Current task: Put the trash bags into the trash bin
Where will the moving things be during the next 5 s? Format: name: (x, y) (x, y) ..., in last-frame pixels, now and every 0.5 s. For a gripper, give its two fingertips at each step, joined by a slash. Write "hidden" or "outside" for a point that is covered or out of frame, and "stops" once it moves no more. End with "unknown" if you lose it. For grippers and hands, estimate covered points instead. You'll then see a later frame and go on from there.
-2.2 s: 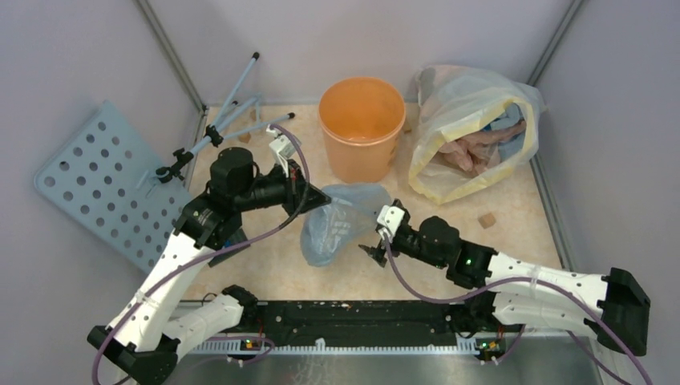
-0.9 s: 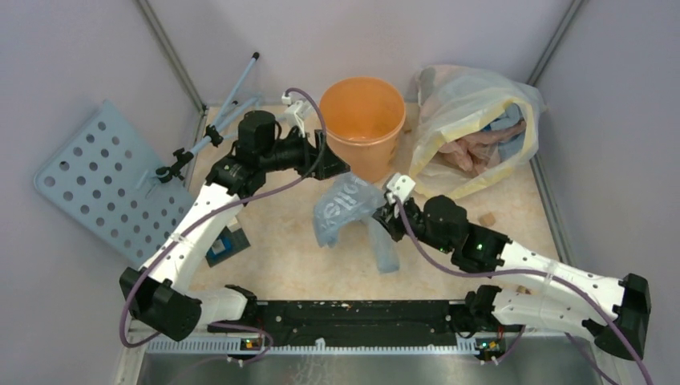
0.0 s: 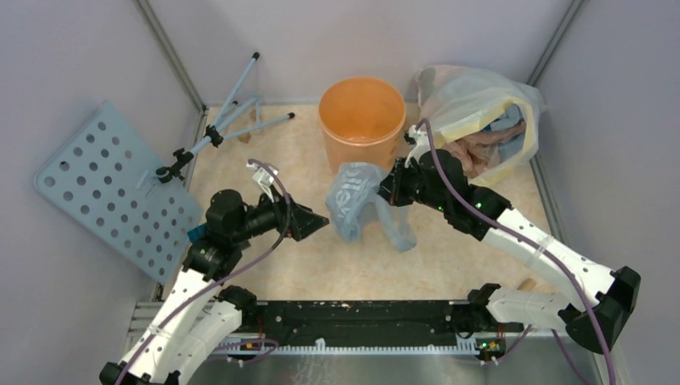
light blue plastic bag: (362, 201) (364, 202) (368, 200) (379, 201) (375, 215) (375, 217) (375, 219) (375, 221) (376, 225) (379, 234) (382, 243)
robot's left gripper: (313, 210)/(328, 218) (320, 217)/(334, 221) (340, 219)/(341, 219) (333, 213)/(333, 213) (337, 216)/(337, 216) (332, 230)/(332, 230) (326, 241)/(326, 241) (326, 240)/(326, 240) (326, 240)/(326, 240) (316, 234)/(316, 234) (312, 233)/(321, 234)
robot's right gripper: (375, 187)/(375, 187) (373, 186)/(374, 186) (376, 185)/(376, 185) (404, 179)/(418, 177) (385, 202)/(407, 190) (376, 233)/(388, 223) (363, 228)/(374, 217) (355, 237)/(363, 224) (358, 228)/(358, 227) (370, 226)/(370, 226) (382, 226)/(382, 226)

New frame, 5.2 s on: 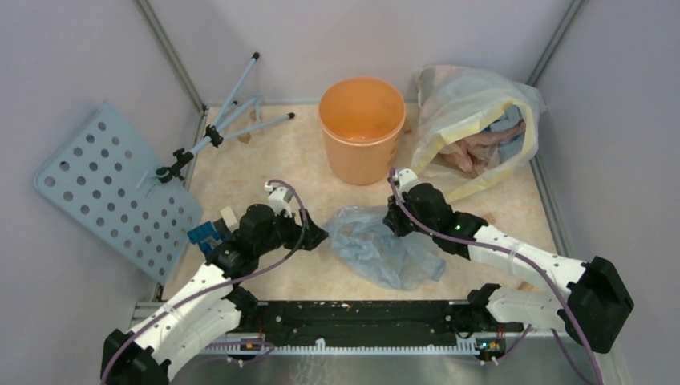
light blue plastic bag: (384, 248) (379, 236) (378, 236) (377, 236) (378, 237) (377, 241) (380, 239) (384, 234) (375, 225) (368, 223) (363, 224)
robot's left gripper: (309, 231)/(327, 233) (323, 244)/(332, 243) (330, 243)/(336, 241) (337, 242)/(343, 239) (341, 232)/(341, 232) (354, 228)/(354, 228) (343, 222)/(343, 222) (343, 219)/(343, 219) (341, 221)/(341, 221) (334, 224)/(334, 224) (329, 234)/(329, 234)
robot's right gripper: (384, 219)/(384, 219) (377, 211)/(378, 211) (376, 209)/(377, 209) (375, 210)/(375, 210) (373, 213)/(373, 213) (368, 230)/(368, 230) (379, 224)/(379, 224) (367, 224)/(383, 215) (392, 206)/(420, 201) (379, 213)/(404, 201) (410, 194)/(430, 193)

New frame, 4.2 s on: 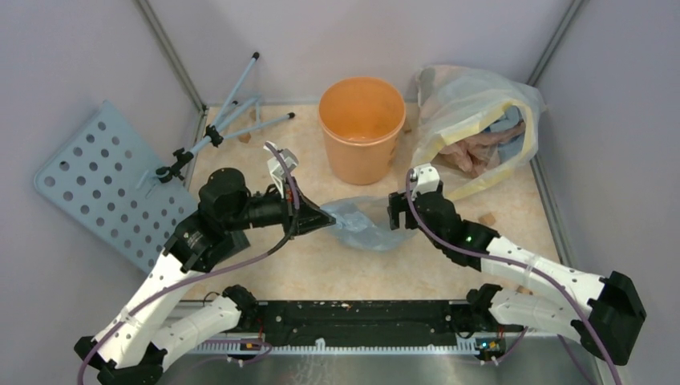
light blue plastic bag: (371, 222) (366, 223) (361, 224) (361, 218) (363, 209) (370, 194) (375, 212) (374, 224) stops
robot's left gripper: (336, 219)/(336, 219) (332, 232)/(332, 232) (327, 234)/(327, 234) (327, 232)/(327, 232) (323, 229)/(323, 229) (312, 219)/(312, 219) (316, 227)/(333, 234) (312, 247)/(327, 249) (315, 257)/(330, 257) (313, 264)/(328, 263) (320, 256)/(320, 256)
robot's right gripper: (388, 207)/(416, 199) (392, 205)/(418, 198) (409, 209)/(426, 209) (410, 226)/(423, 225) (410, 215)/(410, 215) (448, 150)/(448, 150) (447, 196)/(448, 196) (404, 204)/(426, 202) (367, 230)/(389, 207) (364, 235)/(376, 203) (367, 240)/(371, 208)

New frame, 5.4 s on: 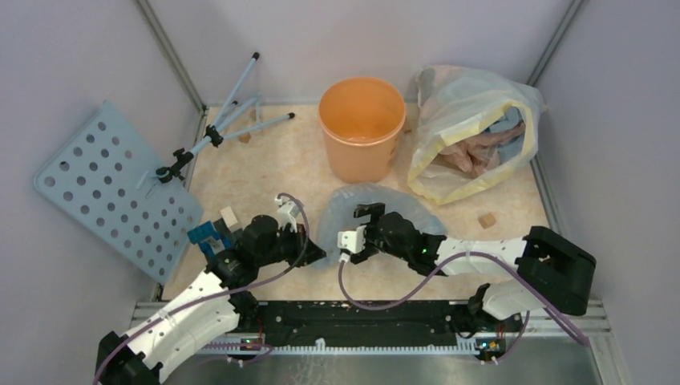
robot's left gripper: (325, 254)/(325, 254) (327, 248)/(327, 248) (318, 238)/(333, 243) (313, 235)/(329, 244) (322, 233)/(335, 246) (327, 232)/(340, 246) (331, 229)/(334, 232) (330, 218)/(330, 218) stops
robot's right gripper: (355, 235)/(357, 206) (340, 219)/(340, 218) (344, 213)/(344, 213) (353, 203)/(353, 203) (354, 192)/(354, 192) (356, 185)/(356, 185) (356, 183)/(356, 182) (376, 167)/(376, 167) (385, 166)/(396, 156) (389, 196)/(406, 182) (376, 211)/(376, 211)

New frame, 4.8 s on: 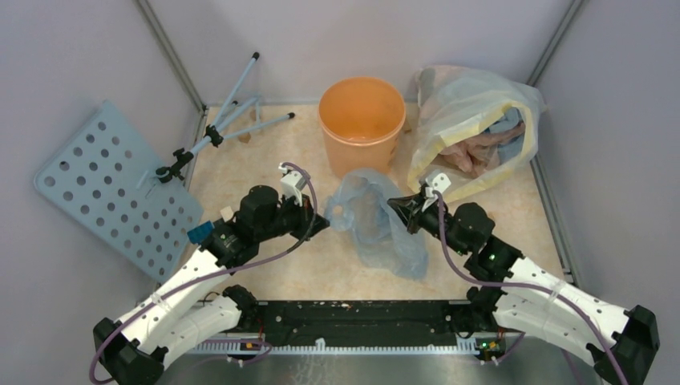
light blue plastic bag: (380, 223) (380, 223) (378, 221) (378, 221) (377, 221) (377, 220) (381, 219) (387, 219) (390, 214) (388, 209) (391, 203)
robot's left gripper: (329, 223)/(329, 223) (330, 224)/(330, 224) (335, 222)/(335, 222) (340, 223)/(340, 223) (341, 224)/(341, 224) (342, 224)/(342, 224) (341, 223)/(341, 223) (350, 201)/(350, 201) (347, 205)/(347, 205) (333, 215)/(333, 215) (331, 216)/(331, 216)
robot's right gripper: (388, 200)/(388, 200) (363, 217)/(363, 217) (360, 208)/(360, 208) (362, 211)/(362, 211) (364, 213)/(364, 213) (357, 204)/(357, 204) (360, 211)/(360, 210) (363, 214)/(363, 214) (366, 206)/(367, 206) (371, 199)/(371, 198) (375, 197)/(377, 196)

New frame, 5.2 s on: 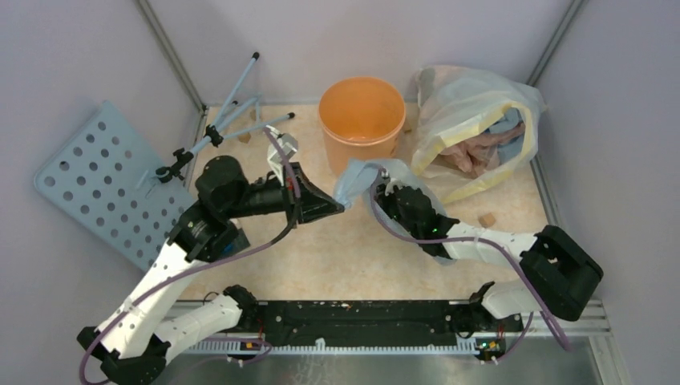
light blue plastic bag: (394, 200) (392, 193) (387, 192) (380, 201) (375, 197) (378, 195) (387, 193) (400, 213) (397, 214) (376, 213) (369, 210)
robot's left gripper: (344, 207)/(344, 207) (331, 200)/(331, 200) (330, 213)/(330, 213) (323, 214)/(323, 214) (309, 211)/(309, 211) (319, 209)/(319, 209) (322, 208)/(322, 208) (324, 211)/(324, 211) (314, 202)/(314, 202) (313, 196)/(313, 196) (314, 196)/(314, 196)
robot's right gripper: (374, 196)/(377, 194) (387, 186)/(396, 184) (388, 191)/(402, 187) (386, 191)/(395, 189) (388, 184)/(401, 183) (384, 183)/(402, 180) (383, 194)/(402, 184) (381, 203)/(398, 195) (417, 190)/(442, 180) (419, 231)/(448, 221) (374, 241)/(407, 230)

